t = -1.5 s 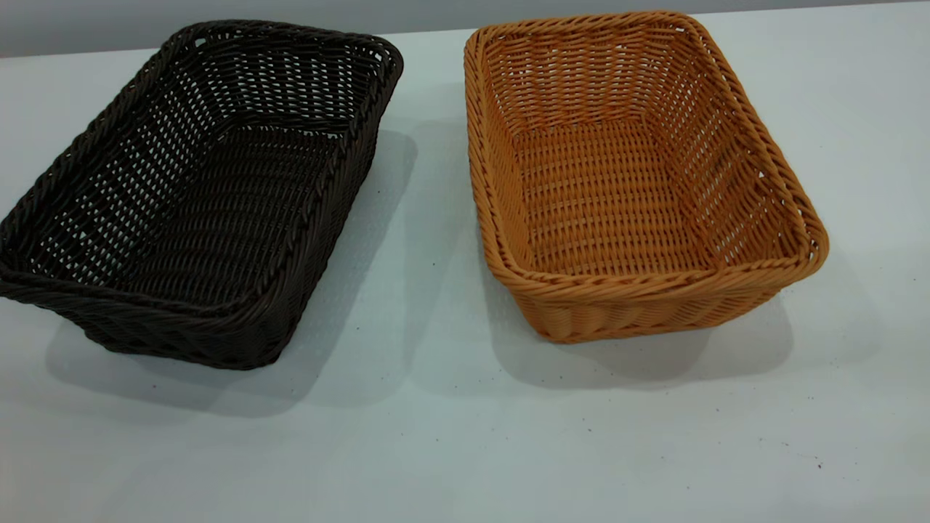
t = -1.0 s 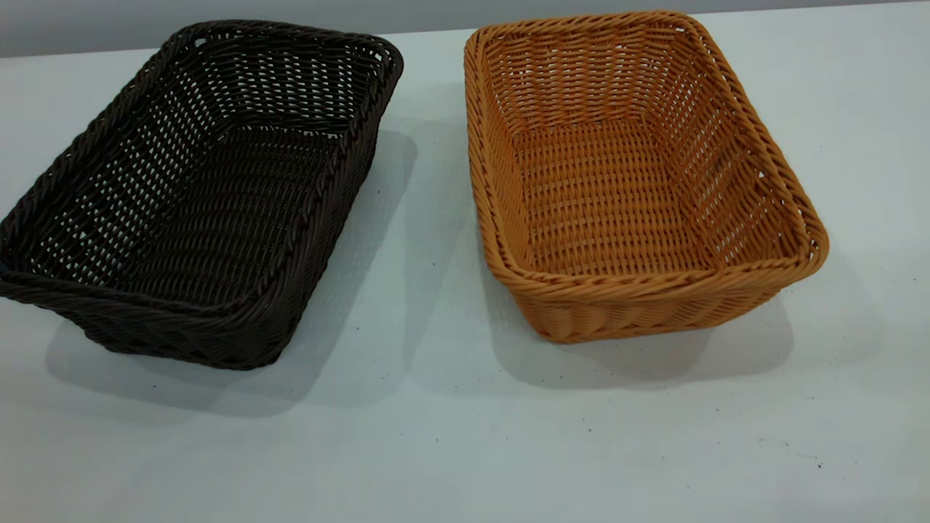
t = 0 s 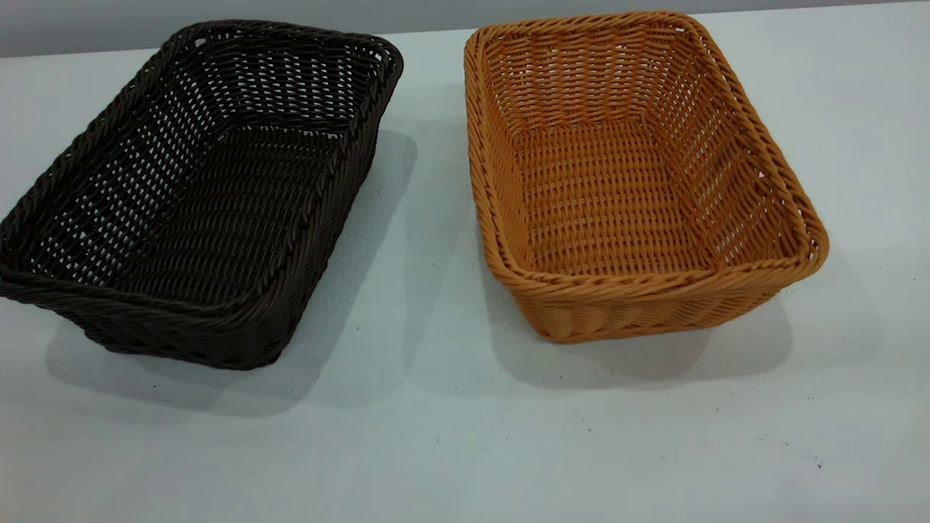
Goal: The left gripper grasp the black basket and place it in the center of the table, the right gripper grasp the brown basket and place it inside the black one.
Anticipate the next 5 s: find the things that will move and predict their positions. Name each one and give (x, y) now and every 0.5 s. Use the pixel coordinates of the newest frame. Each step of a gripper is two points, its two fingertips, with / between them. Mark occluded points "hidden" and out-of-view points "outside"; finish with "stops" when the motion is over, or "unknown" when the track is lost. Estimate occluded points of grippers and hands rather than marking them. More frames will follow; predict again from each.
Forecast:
right gripper: outside outside outside outside outside outside outside (535, 112)/(574, 236) (559, 121)/(578, 233) (558, 180)/(576, 284) (564, 224)/(582, 322)

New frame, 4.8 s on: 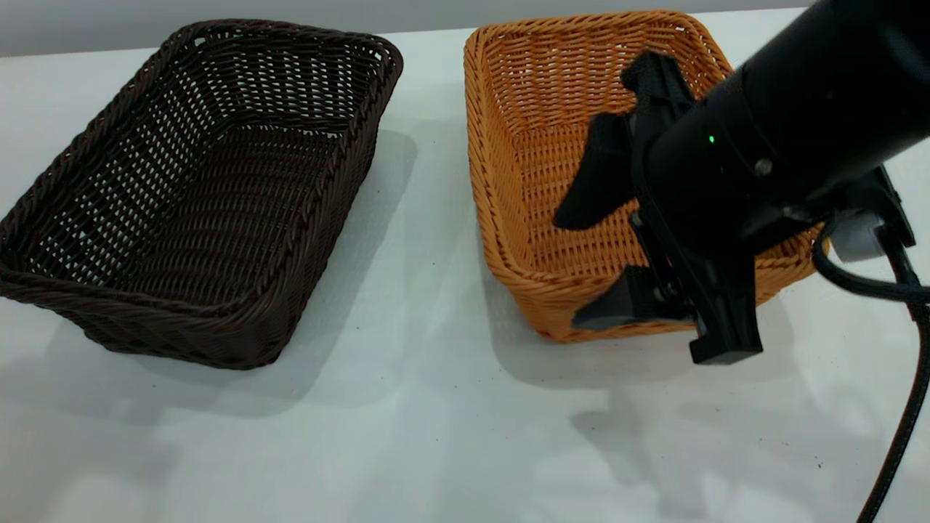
brown wicker basket: (635, 176) (635, 175) (634, 174) (634, 171) (635, 163) (646, 149) (652, 76) hidden hidden hidden hidden
right gripper: (557, 222)/(574, 323) (581, 226)/(598, 320) (605, 231)/(623, 318) (626, 234)/(643, 314) (635, 235)/(646, 301) (650, 226)/(647, 281) (697, 139)/(688, 189) outside outside outside outside

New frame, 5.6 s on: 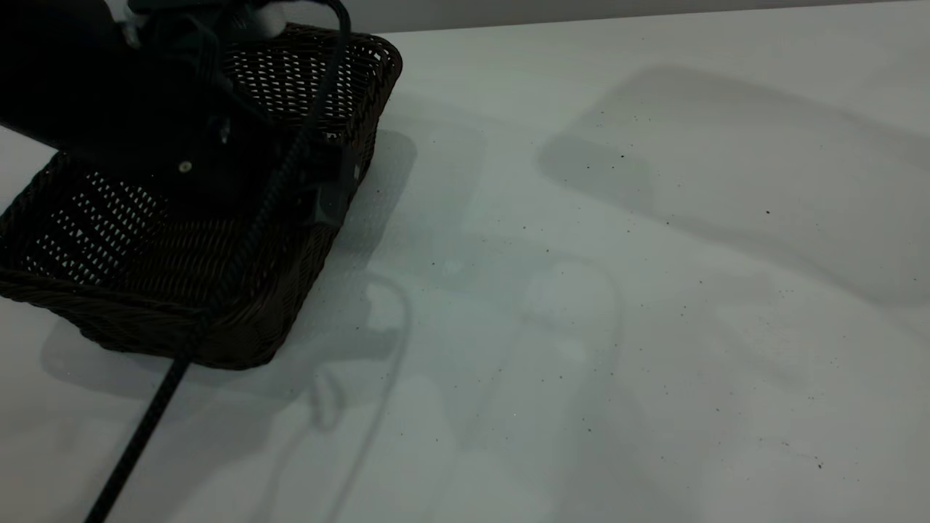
black wicker basket: (201, 196) (194, 195) (282, 203) (333, 235) (385, 267) stops
brown wicker basket: hidden hidden hidden hidden hidden hidden hidden hidden hidden (518, 19) (343, 84)
left gripper: (257, 208)/(331, 225) (280, 218)/(317, 236) (295, 264)/(327, 302) (302, 307)/(320, 350) (310, 350)/(314, 398) (315, 345)/(318, 400) (335, 311)/(338, 387) (345, 216)/(357, 312) (336, 70)/(359, 167) outside outside

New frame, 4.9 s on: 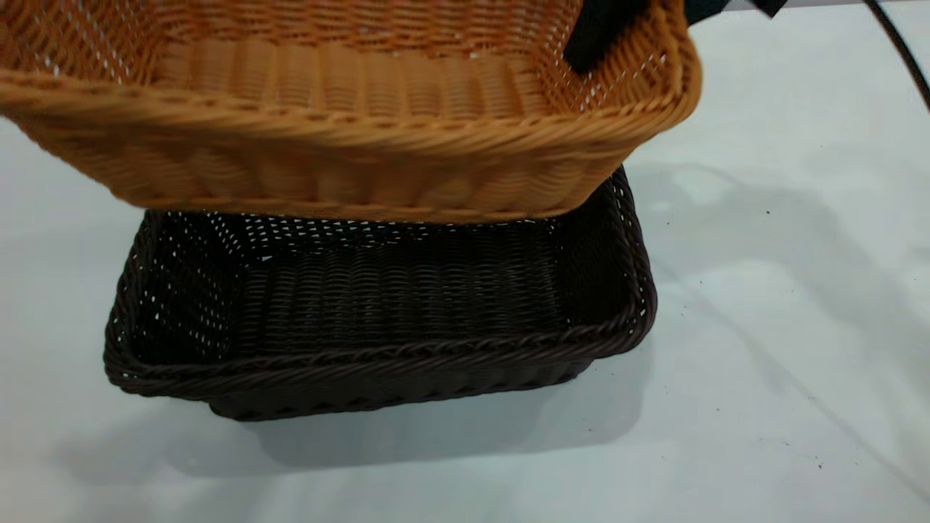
brown wicker basket: (343, 76) (345, 125) (351, 175) (353, 188) (355, 194) (357, 201) stops
right gripper: (573, 68)/(628, 61) (569, 128)/(625, 115) (566, 168)/(622, 151) (556, 170)/(625, 155) (544, 164)/(630, 152) (534, 157)/(634, 148) (608, 60)/(687, 63) outside outside outside outside

